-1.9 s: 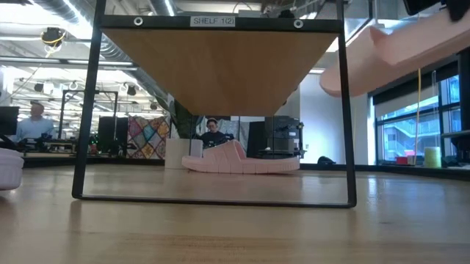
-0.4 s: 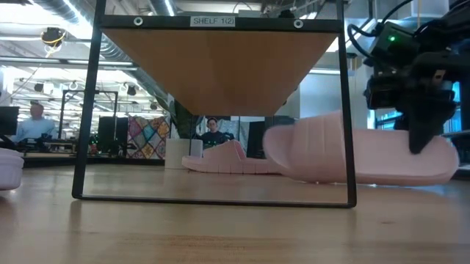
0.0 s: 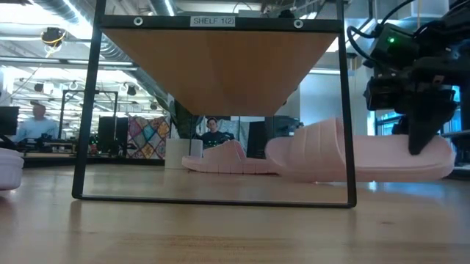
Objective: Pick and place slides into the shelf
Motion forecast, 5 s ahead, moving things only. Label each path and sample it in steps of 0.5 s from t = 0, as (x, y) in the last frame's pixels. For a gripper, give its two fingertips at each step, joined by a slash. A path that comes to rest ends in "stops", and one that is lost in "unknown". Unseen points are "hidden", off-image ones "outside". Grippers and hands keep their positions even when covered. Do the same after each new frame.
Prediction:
pink slide sandal: (360, 154) (367, 156) (360, 166) (361, 168) (361, 168) (362, 168) (362, 168) (340, 166) (300, 162) (259, 158) (245, 161)
robot's right gripper: (402, 150)/(397, 160) (413, 153)/(409, 161) (391, 137)/(386, 145) (399, 113)/(392, 131) (404, 121)/(426, 128) (407, 142)/(435, 148) (417, 165)/(444, 171) (414, 172)/(417, 173) (365, 156)/(365, 156) (324, 155)/(324, 155) (303, 163)/(303, 163)

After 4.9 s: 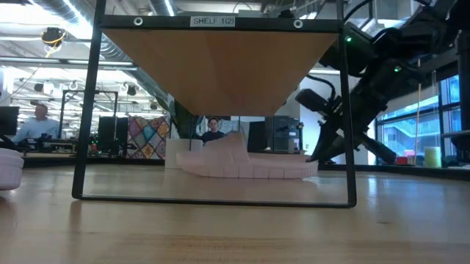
pink slide sandal: (9, 169) (9, 169) (9, 169) (9, 169) (9, 169) (9, 169) (9, 169) (9, 169) hidden hidden (48, 45)
robot's left gripper: outside outside outside outside outside outside outside outside outside outside (15, 12)/(15, 12)
robot's right gripper: (305, 162)/(305, 162) (298, 160)/(307, 166) (306, 140)/(321, 151) (327, 83)/(336, 95) (322, 66)/(328, 77) (319, 71)/(326, 81) (314, 76)/(322, 85) (313, 77)/(321, 86) (313, 76)/(320, 85) (312, 75)/(320, 85) (306, 61)/(311, 73)

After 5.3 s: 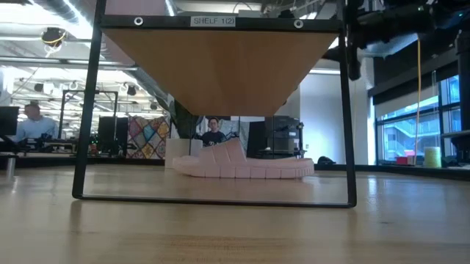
pink slide sandal: (134, 18) (195, 6) (241, 5) (240, 6) (238, 5) (236, 5) (234, 3) hidden hidden (301, 7) (371, 31)
robot's right gripper: (301, 38)/(304, 54) outside/(298, 9) outside/(271, 10) outside/(243, 4) outside outside outside outside outside (321, 4)/(322, 10) (413, 2)/(414, 9)

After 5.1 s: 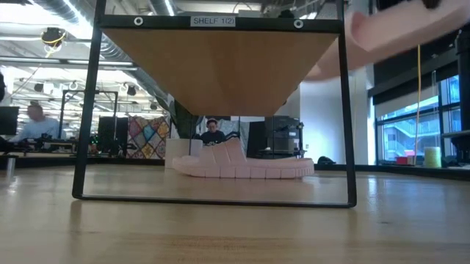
pink slide sandal: (386, 35) (386, 91) (381, 121) (374, 145) (367, 163) (366, 164) (364, 165) (365, 169) stops
robot's right gripper: (424, 7)/(425, 15) (454, 54)/(453, 64) (454, 85)/(452, 95) (448, 124)/(446, 133) (423, 162)/(422, 172) (418, 164)/(417, 176) (416, 154)/(415, 178) (420, 123)/(436, 135) (412, 79)/(443, 97) outside (464, 149)/outside

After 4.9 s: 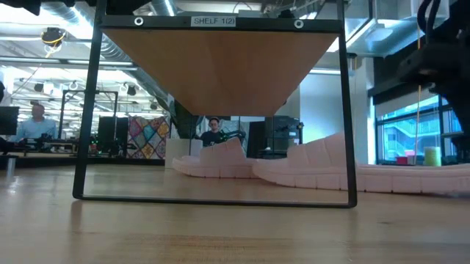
pink slide sandal: (365, 170) (366, 170) (365, 170) (361, 170) (333, 167) (279, 161) (251, 158) (240, 161) (234, 164) stops
robot's right gripper: (465, 146)/outside (441, 159)/outside (445, 186)/outside (457, 187)/(460, 188) (408, 176)/(410, 177) (347, 160)/(349, 161) (324, 155)/(326, 156) (310, 171)/(312, 172) (305, 167)/(318, 175) (321, 133)/(341, 146) (338, 78)/(346, 91)

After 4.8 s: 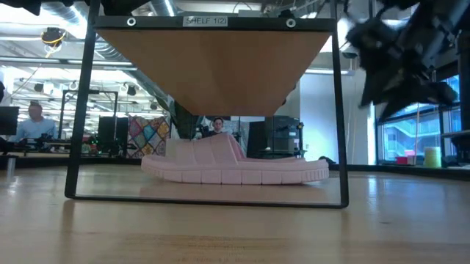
pink slide sandal: hidden hidden hidden hidden hidden hidden hidden hidden hidden (217, 3) (229, 5)
robot's left gripper: outside (144, 18)/outside (15, 44)/(15, 28) outside outside outside outside outside outside outside outside
robot's right gripper: (355, 108)/(371, 120) (329, 69)/(336, 80) (321, 74)/(328, 81) (304, 50)/(311, 56) (302, 54)/(309, 59) (298, 62)/(305, 66) (299, 62)/(305, 66) (298, 61)/(305, 66) (298, 61)/(306, 67) (292, 47)/(298, 57) outside

